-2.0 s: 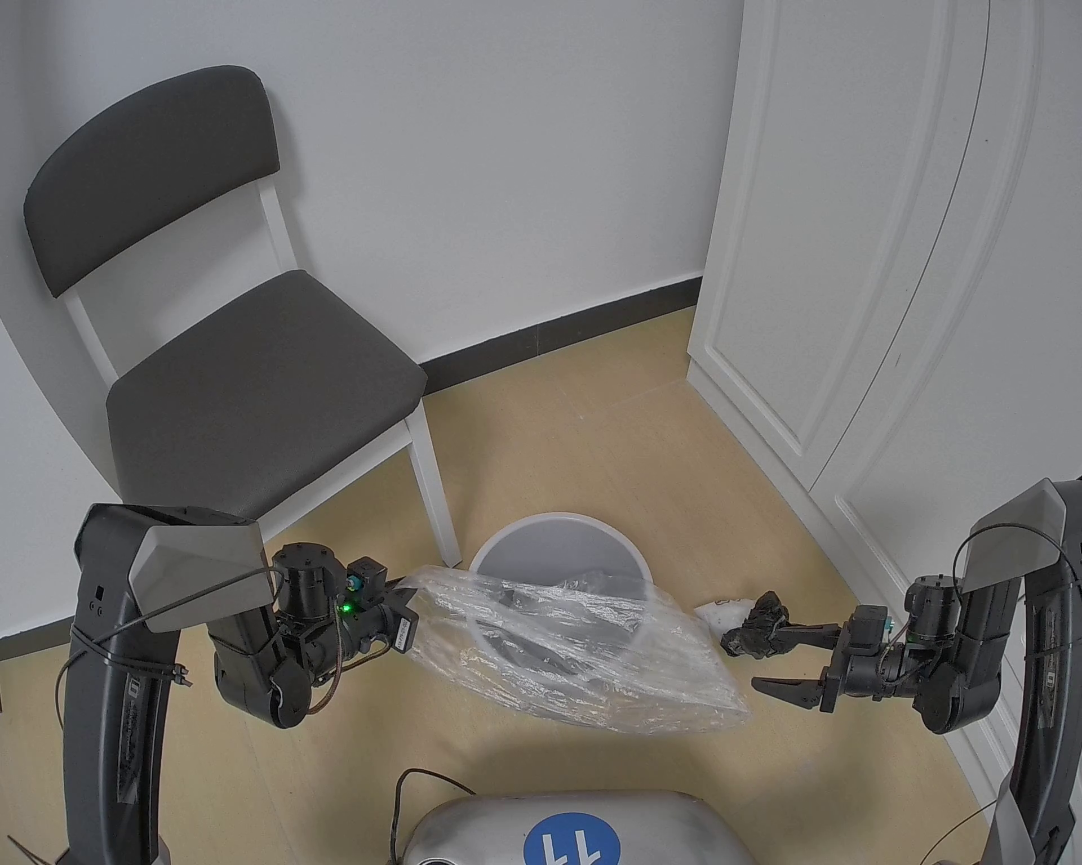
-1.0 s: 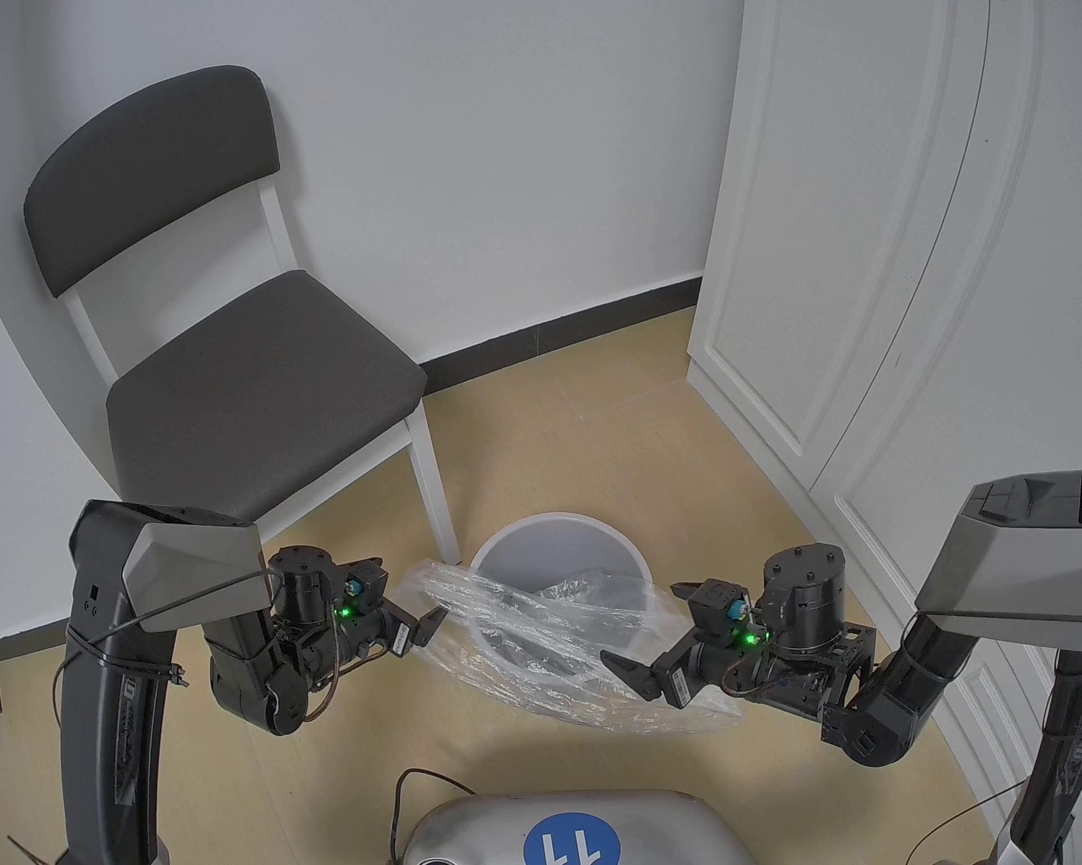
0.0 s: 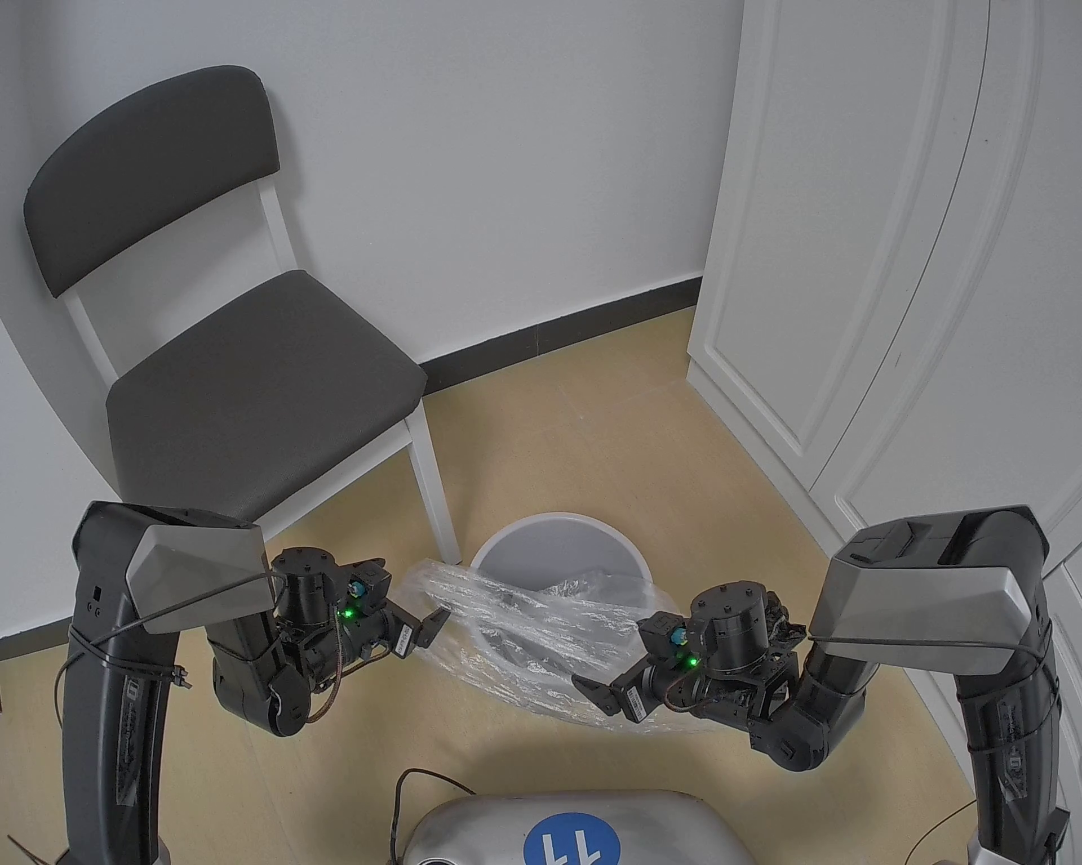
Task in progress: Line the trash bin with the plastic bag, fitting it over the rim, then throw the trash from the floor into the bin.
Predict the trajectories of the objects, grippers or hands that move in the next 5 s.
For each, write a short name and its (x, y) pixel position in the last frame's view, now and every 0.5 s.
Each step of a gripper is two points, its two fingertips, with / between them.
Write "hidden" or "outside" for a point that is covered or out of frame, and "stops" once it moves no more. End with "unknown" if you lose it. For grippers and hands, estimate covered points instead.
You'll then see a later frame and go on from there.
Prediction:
clear plastic bag: (568, 650) (566, 649) (560, 629) (561, 613) (562, 598) (563, 587) (563, 579) (562, 586) (562, 593) (564, 589) (564, 582)
robot's left gripper: (382, 563)/(446, 605) (382, 565)/(446, 608) (376, 549)/(441, 589) (374, 533)/(441, 569) (372, 515)/(443, 543) (377, 503)/(449, 528) (391, 501)/(464, 527) (392, 500)/(465, 525) (392, 509)/(466, 534) (380, 506)/(453, 528) (382, 493)/(456, 512)
robot's right gripper: (577, 677)/(639, 625) (600, 650)/(608, 643) (606, 561)/(610, 560) (595, 479)/(599, 479) (595, 476)/(598, 476) (596, 477)/(599, 477) (573, 442)/(643, 445) (569, 498)/(638, 486) (614, 559)/(680, 530) (631, 549)/(695, 523) (636, 513)/(701, 499)

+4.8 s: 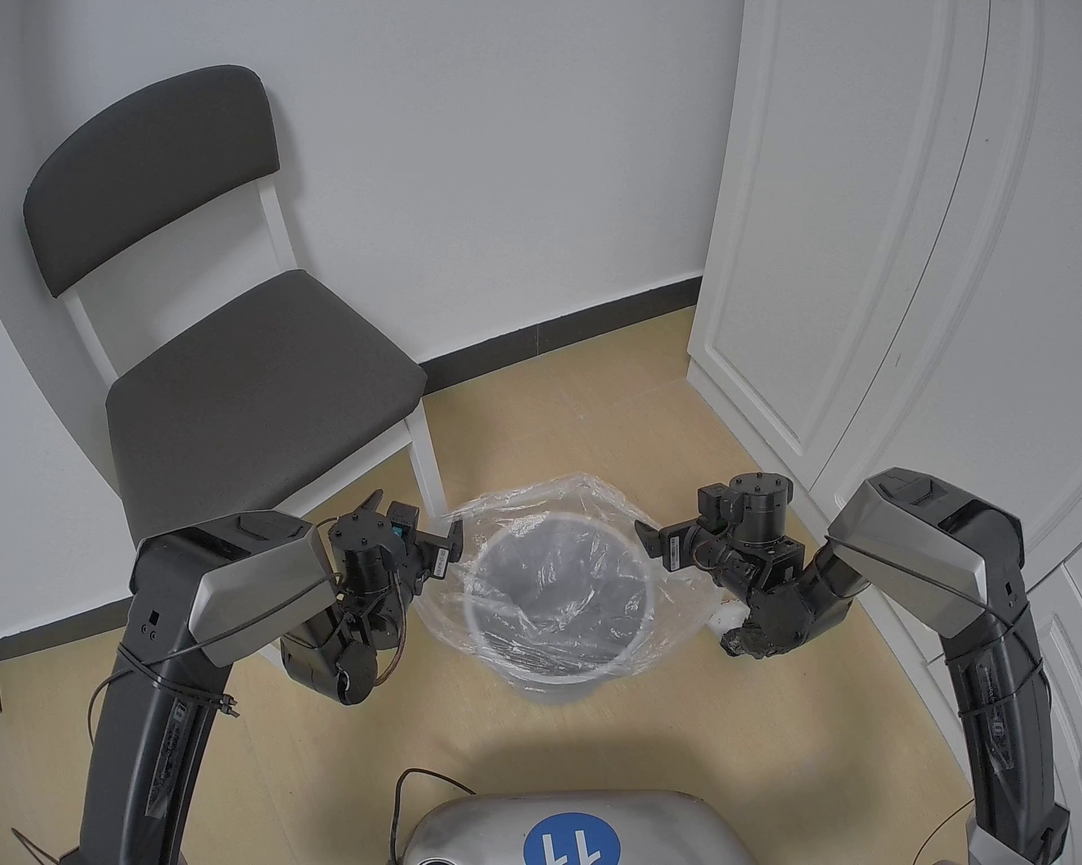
clear plastic bag: (565, 585) (562, 580) (558, 585) (555, 601) (553, 612) stops
robot's left gripper: (379, 495)/(453, 515) (386, 493)/(459, 510) (377, 498)/(447, 510) (377, 518)/(446, 531) (368, 533)/(436, 550) (377, 558)/(443, 588) (364, 569)/(432, 603) (380, 550)/(456, 588) (394, 538)/(472, 578) (388, 544)/(460, 583) (375, 561)/(442, 598)
robot's right gripper: (640, 523)/(705, 504) (633, 499)/(698, 489) (629, 493)/(692, 487) (627, 512)/(689, 506) (637, 525)/(699, 519) (651, 556)/(715, 537) (671, 560)/(735, 533) (675, 613)/(735, 578) (659, 606)/(719, 596) (649, 586)/(707, 587) (647, 573)/(704, 574)

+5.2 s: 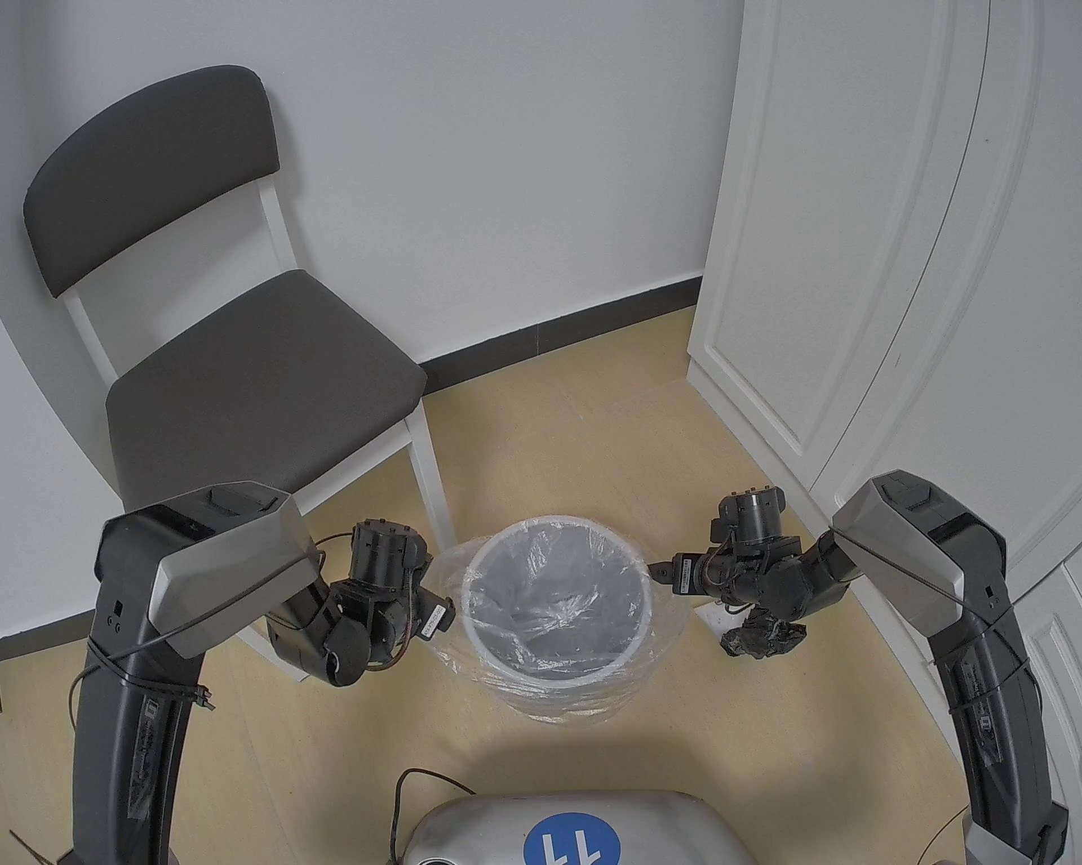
robot's left gripper: (379, 561)/(444, 599) (398, 525)/(458, 560) (402, 538)/(456, 575) (393, 533)/(450, 570) (396, 508)/(458, 547) (436, 488)/(502, 530) (462, 512)/(524, 562) (482, 514)/(538, 573) (482, 556)/(532, 618) (457, 592)/(509, 657) (474, 544)/(530, 608)
robot's right gripper: (648, 570)/(706, 571) (650, 565)/(708, 566) (657, 573)/(714, 570) (664, 585)/(720, 577) (662, 559)/(716, 560) (646, 601)/(699, 595) (658, 574)/(712, 569) (676, 552)/(731, 533) (685, 534)/(740, 509) stops

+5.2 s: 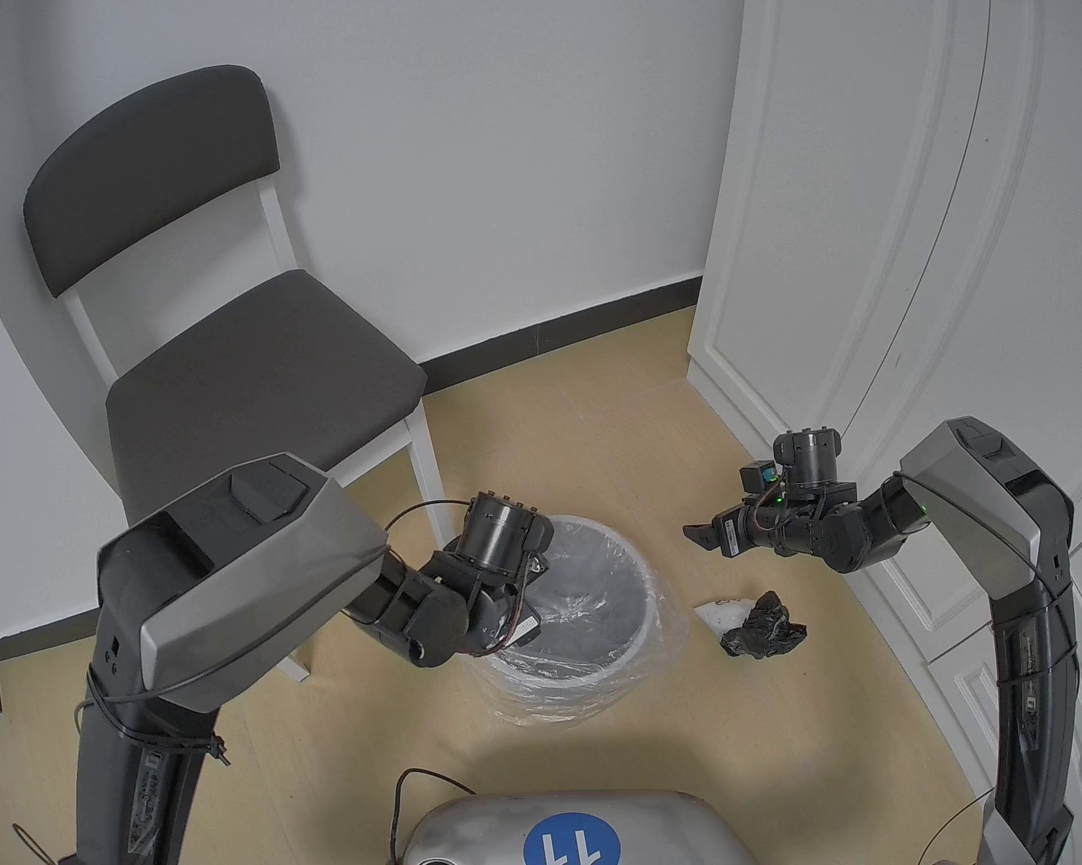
robot's left gripper: (474, 549)/(525, 613) (459, 577)/(502, 644) (444, 583)/(488, 653) (486, 602)/(529, 674) (494, 630)/(534, 702) (512, 639)/(548, 706) (511, 636)/(548, 703) (525, 665)/(528, 672) (520, 671)/(522, 675) (514, 697)/(516, 701) (533, 666)/(535, 670)

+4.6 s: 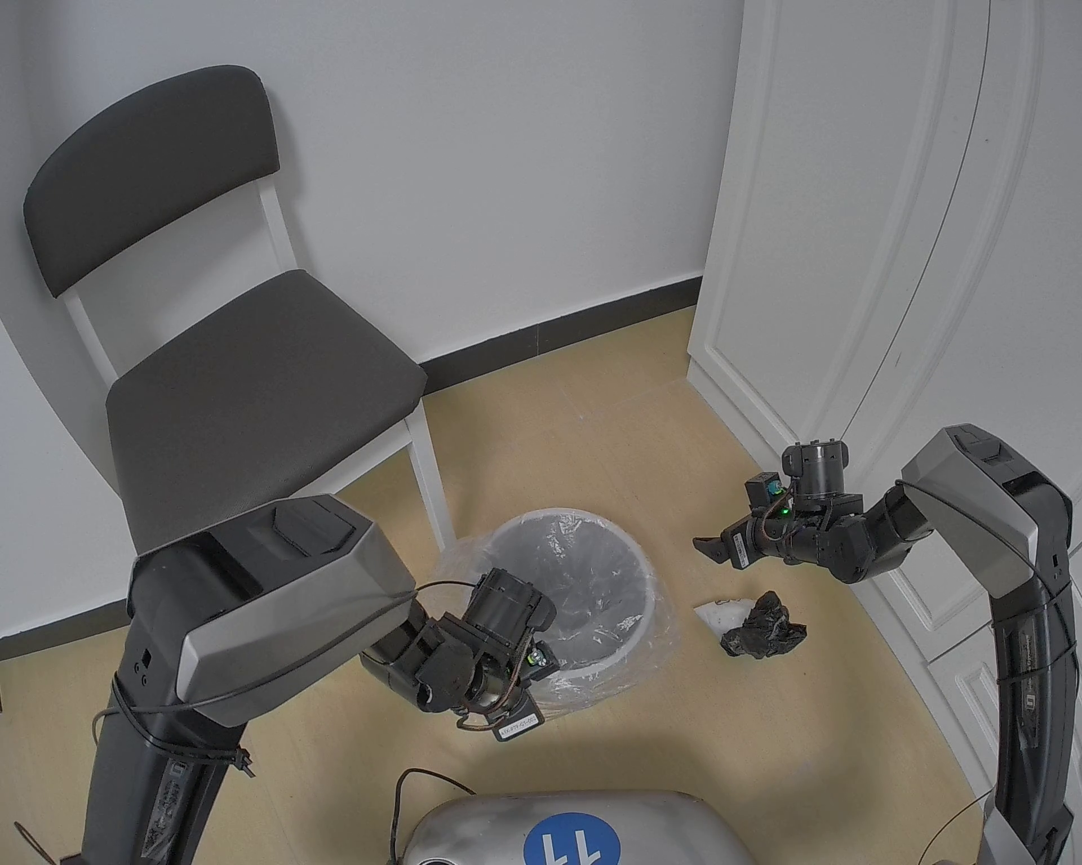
clear plastic bag: (560, 607) (563, 593) stops
gray trash bin: (560, 600) (565, 586) stops
robot's left gripper: (519, 691)/(521, 695) (530, 667)/(532, 671) (527, 674)/(529, 677) (505, 658)/(540, 723) (497, 634)/(544, 705) (487, 588)/(557, 651) (517, 536)/(594, 591) (504, 531)/(584, 573) (464, 543)/(536, 579) (435, 555)/(506, 585) (399, 552)/(470, 579)
robot's right gripper: (698, 541)/(751, 509) (697, 545)/(750, 513) (696, 551)/(748, 517) (697, 551)/(750, 518) (698, 548)/(751, 515) (709, 531)/(764, 497) (773, 544)/(833, 521) (795, 543)/(859, 540) (802, 547)/(863, 546) (811, 549)/(871, 549) (814, 549)/(874, 549)

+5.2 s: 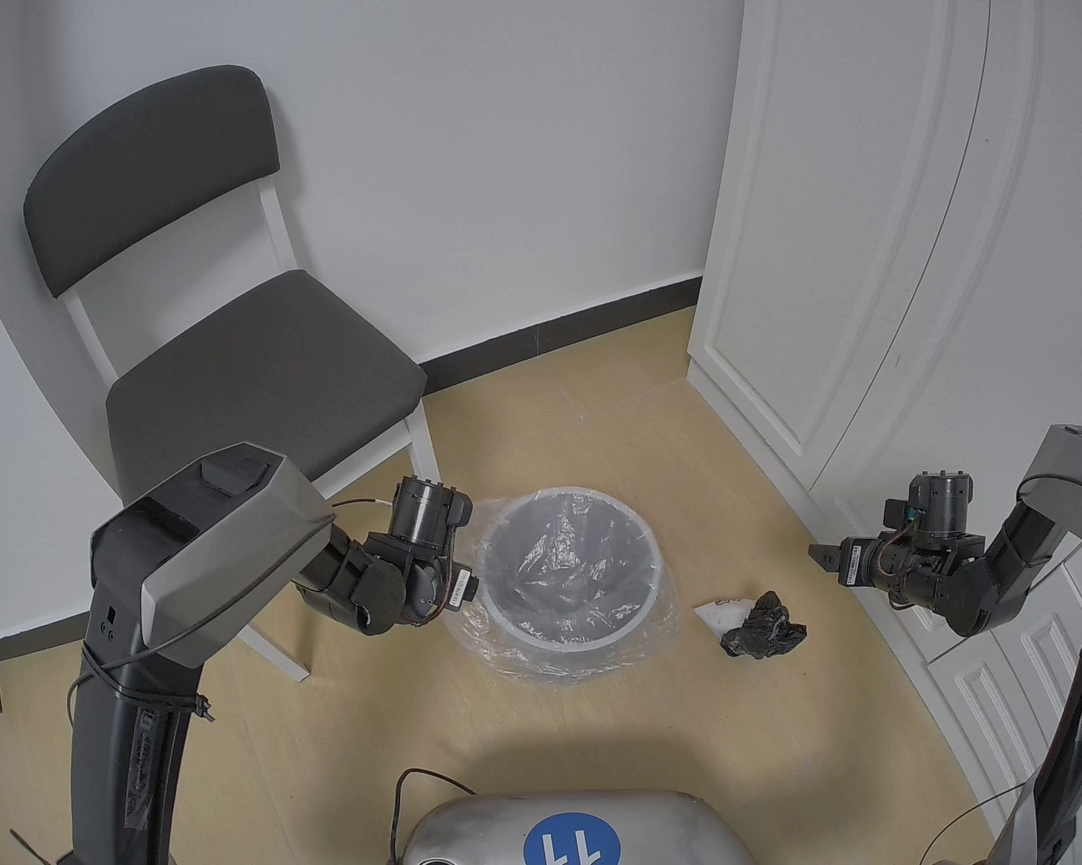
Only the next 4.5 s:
robot's left gripper: (389, 550)/(460, 576) (395, 567)/(465, 589) (408, 586)/(476, 603) (393, 602)/(462, 620) (391, 592)/(463, 609) (397, 578)/(471, 597) (393, 578)/(468, 601) (395, 576)/(470, 599) (399, 584)/(473, 608) (402, 586)/(476, 609)
robot's right gripper: (814, 548)/(874, 549) (814, 550)/(873, 550) (813, 553)/(873, 553) (794, 569)/(856, 565) (719, 646)/(784, 615) (675, 652)/(724, 602) (653, 644)/(695, 594) (656, 623)/(684, 583) (684, 588)/(686, 585) (663, 590)/(665, 588)

